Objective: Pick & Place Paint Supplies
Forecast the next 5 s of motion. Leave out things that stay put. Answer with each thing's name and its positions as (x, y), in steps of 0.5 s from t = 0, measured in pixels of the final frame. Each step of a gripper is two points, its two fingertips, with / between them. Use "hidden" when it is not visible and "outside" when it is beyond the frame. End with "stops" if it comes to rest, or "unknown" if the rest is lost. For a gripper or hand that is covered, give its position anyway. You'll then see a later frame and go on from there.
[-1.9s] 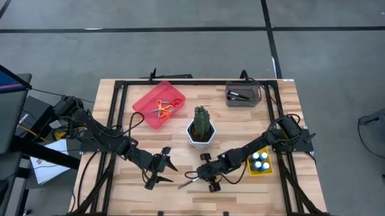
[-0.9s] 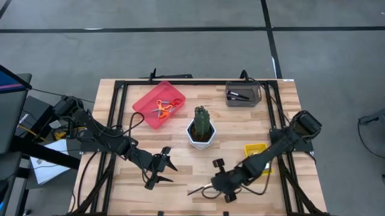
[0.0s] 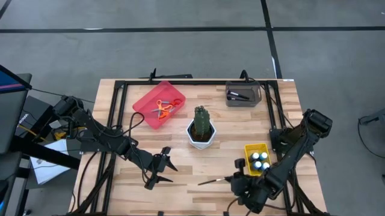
paintbrush: (213, 181) (208, 169) (225, 159) (238, 128) (247, 101) (256, 70) (249, 56) (242, 57) (244, 76) (246, 92) (243, 94)
robot's right gripper: (225, 178)/(225, 178) (221, 168)/(221, 168) (236, 159)/(236, 159) (249, 132)/(249, 132) (258, 108)/(258, 108) (268, 81)/(268, 81) (264, 60)/(264, 60) (256, 55)/(256, 55) (253, 76)/(253, 76) (256, 91)/(256, 91) (254, 93)/(254, 93)

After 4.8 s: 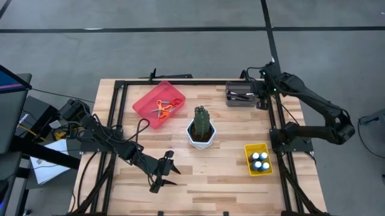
robot's left gripper: (180, 175)/(177, 185) (180, 175)/(177, 185) (180, 175)/(177, 185) (180, 175)/(177, 185) (180, 175)/(177, 185) (180, 175)/(177, 185) (180, 175)/(177, 185) (184, 163)/(182, 174) (186, 157)/(184, 168) stops
robot's right gripper: (254, 94)/(254, 94) (251, 93)/(251, 93) (250, 95)/(250, 95) (251, 97)/(251, 97) (250, 97)/(250, 97) (250, 97)/(250, 96) (248, 93)/(249, 91) (241, 88)/(242, 86) (225, 107)/(225, 107) (226, 126)/(226, 126) (230, 140)/(230, 140)

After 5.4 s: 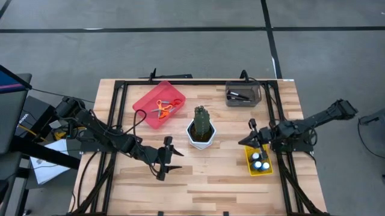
robot's left gripper: (184, 156)/(182, 167) (184, 156)/(182, 167) (184, 156)/(182, 167) (185, 149)/(185, 159) (177, 135)/(178, 144) (165, 137)/(165, 138) (161, 139)/(161, 139) (155, 135)/(155, 135) (154, 133)/(154, 133) (151, 135)/(151, 135) (151, 135)/(151, 135)
robot's right gripper: (238, 143)/(238, 143) (242, 138)/(242, 138) (243, 135)/(243, 135) stops

